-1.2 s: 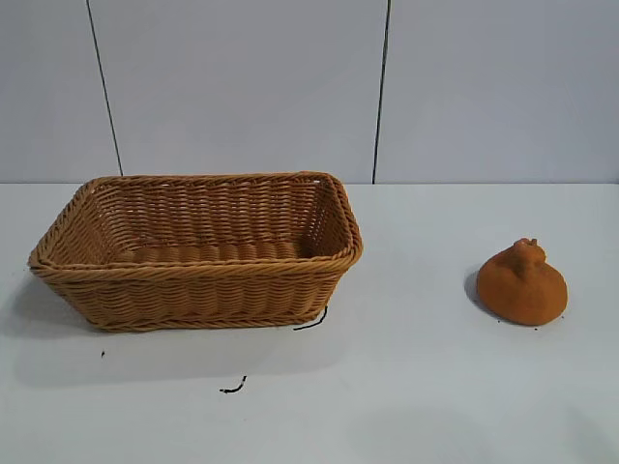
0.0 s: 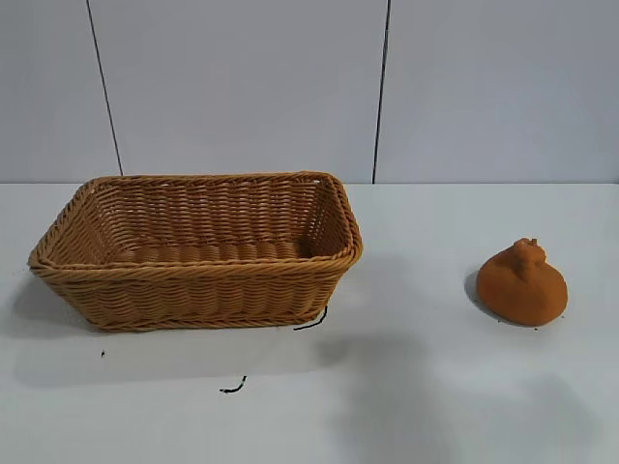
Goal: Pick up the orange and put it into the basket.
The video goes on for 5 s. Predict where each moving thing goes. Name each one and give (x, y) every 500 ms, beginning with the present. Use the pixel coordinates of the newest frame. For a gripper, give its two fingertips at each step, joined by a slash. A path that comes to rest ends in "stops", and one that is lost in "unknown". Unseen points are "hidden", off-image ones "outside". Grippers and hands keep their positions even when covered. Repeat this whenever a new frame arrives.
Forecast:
orange plush fruit: (522, 284) (522, 284) (522, 284) (525, 285) (525, 240) (500, 132) (447, 86) (298, 92) (219, 190) (203, 250) (200, 251)
black robot gripper: outside (562, 150)/(617, 147) (515, 218)/(591, 214) (486, 281)/(567, 270) (496, 258)/(554, 236) (486, 144)/(532, 120) (432, 97)/(479, 75) (285, 105)/(331, 82) (209, 197)/(251, 176) (196, 208)/(275, 195) (315, 125)/(389, 118)

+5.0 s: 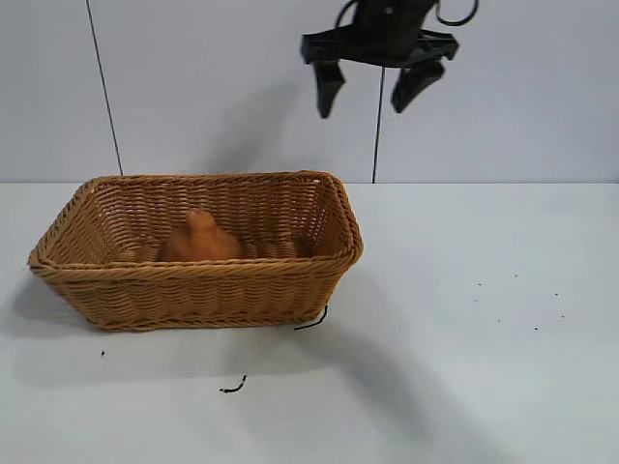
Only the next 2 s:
black robot gripper: (324, 118)/(399, 112) (418, 141)/(500, 139) (511, 164)/(602, 165) outside outside

